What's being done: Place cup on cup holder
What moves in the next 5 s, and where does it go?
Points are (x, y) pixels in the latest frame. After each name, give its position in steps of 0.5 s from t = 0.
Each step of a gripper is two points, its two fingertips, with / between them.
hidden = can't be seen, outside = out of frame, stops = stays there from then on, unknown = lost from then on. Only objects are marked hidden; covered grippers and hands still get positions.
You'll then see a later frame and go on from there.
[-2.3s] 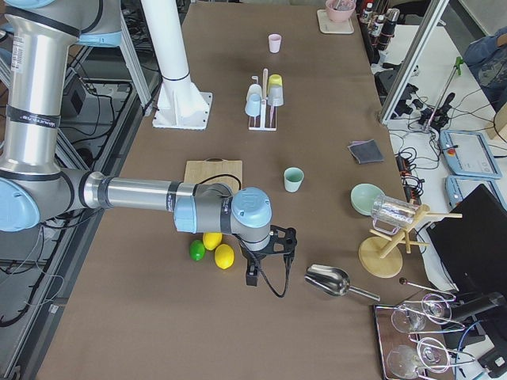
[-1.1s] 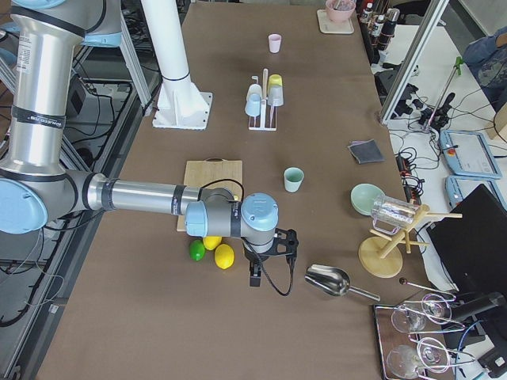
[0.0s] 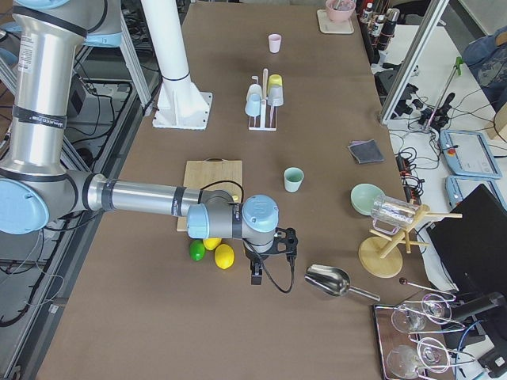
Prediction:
robot's left gripper: outside outside outside outside outside outside outside outside/(297, 5) outside/(298, 6) (304, 3)/(300, 11) (309, 8)/(304, 15)
robot's right gripper: (257, 250)/(257, 277) (276, 230)/(280, 255) (296, 193)/(303, 215) (298, 171)/(308, 188) (300, 159)/(311, 174) (294, 159)/(306, 172) (296, 160)/(312, 170) (295, 166)/(313, 175) (287, 171)/(304, 180) (285, 174)/(303, 182) (284, 176)/(303, 183)

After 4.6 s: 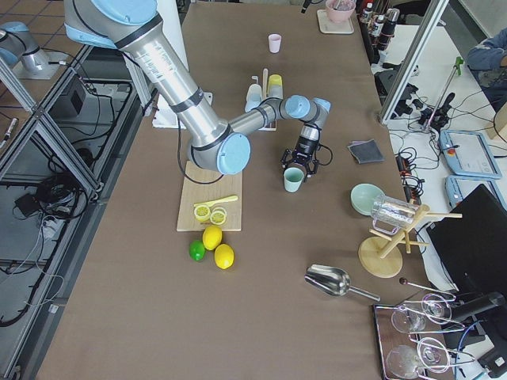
robot's left gripper: (306, 5)/(302, 12) (308, 8)/(303, 15) (298, 15)/(295, 21) (291, 26)/(288, 32) (287, 34)/(283, 40) (285, 41)/(280, 48) (283, 42)/(278, 49) (282, 44)/(277, 51) (282, 44)/(277, 51) (280, 46)/(274, 53) (278, 45)/(273, 53)
robot's right gripper: (284, 174)/(303, 182) (284, 177)/(303, 184) (283, 179)/(302, 186) (283, 180)/(302, 187) (282, 181)/(302, 188) (282, 182)/(302, 189) (282, 184)/(302, 190) (281, 184)/(301, 191) stops

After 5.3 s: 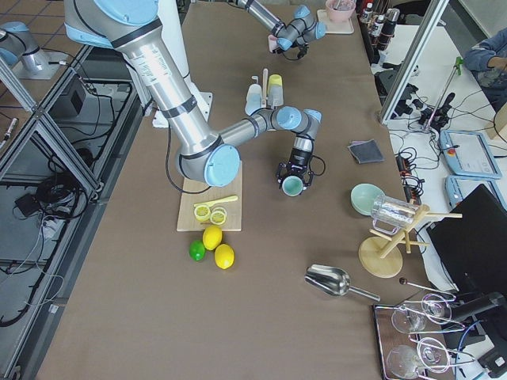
mint green cup: (292, 184) (292, 185) (291, 186) (292, 184) (295, 172) (298, 160) (300, 149) (297, 138) (293, 126) (287, 114) (282, 102)
pink cup: (275, 43) (275, 43) (274, 43) (275, 41) (277, 36) (280, 31) (285, 26) (296, 19) (303, 25) (307, 38) (312, 52)
robot's left gripper: (278, 44)/(272, 52) (278, 43)/(272, 51) (277, 43)/(271, 50) (277, 43)/(271, 50) (275, 44)/(270, 49) (276, 40)/(271, 45) (286, 26)/(281, 30) (299, 17)/(293, 22) (311, 23)/(303, 28) (323, 36)/(315, 41) (321, 56)/(312, 61)
robot's right gripper: (280, 189)/(299, 195) (280, 190)/(297, 195) (281, 191)/(296, 196) (283, 190)/(298, 194) (289, 185)/(304, 189) (291, 169)/(307, 171) (293, 151)/(310, 153) (292, 137)/(307, 141) (291, 111)/(306, 116) (290, 86)/(304, 92) (286, 81)/(298, 88)

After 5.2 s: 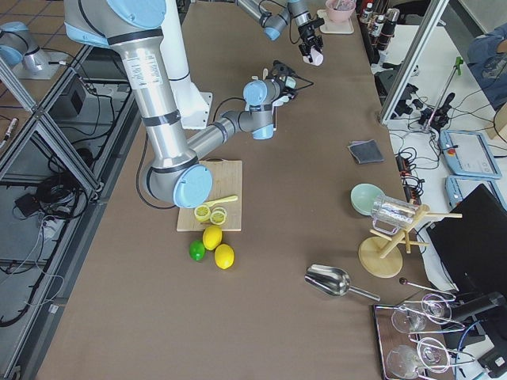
pink cup: (314, 56) (301, 54) (289, 53) (275, 51) (262, 50) (259, 55) (257, 60) (256, 64) (255, 67) (255, 70) (254, 75)
robot's left gripper: (320, 58)/(312, 62) (320, 51)/(311, 54) (301, 53)/(290, 55) (281, 48)/(270, 49) (271, 49)/(260, 51) (268, 54)/(256, 56) (265, 60)/(254, 63) (264, 63)/(253, 66) (265, 66)/(253, 69) stops

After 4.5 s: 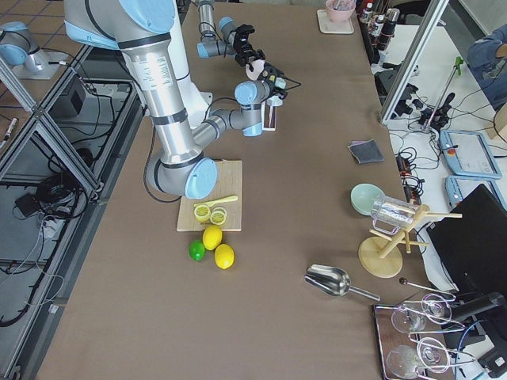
pink cup: (255, 70) (254, 75) (254, 80) hidden hidden hidden hidden (253, 81) stops
robot's left gripper: (265, 68)/(254, 71) (265, 68)/(254, 71) (266, 65)/(251, 69) (268, 56)/(253, 60) (282, 48)/(267, 54) (308, 41)/(295, 49) (332, 22)/(324, 32) (326, 16)/(320, 26) (313, 14)/(308, 24) (304, 13)/(302, 21) (294, 0)/(293, 7)
robot's right gripper: (274, 82)/(285, 90) (273, 81)/(286, 89) (272, 79)/(287, 89) (272, 77)/(287, 88) (268, 66)/(282, 78) (266, 68)/(279, 80) (271, 96)/(282, 111) (270, 145)/(275, 164) (270, 206)/(268, 229) (256, 258)/(250, 284) (262, 255)/(256, 281)

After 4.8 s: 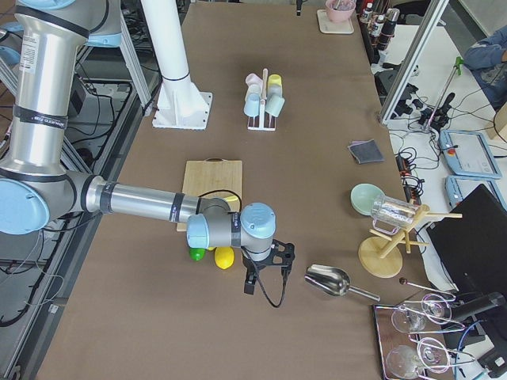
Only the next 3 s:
robot's left gripper: (299, 8)/(298, 15) outside/(289, 1) outside outside outside outside outside
robot's right gripper: (258, 261)/(252, 288) (262, 247)/(255, 273) stops

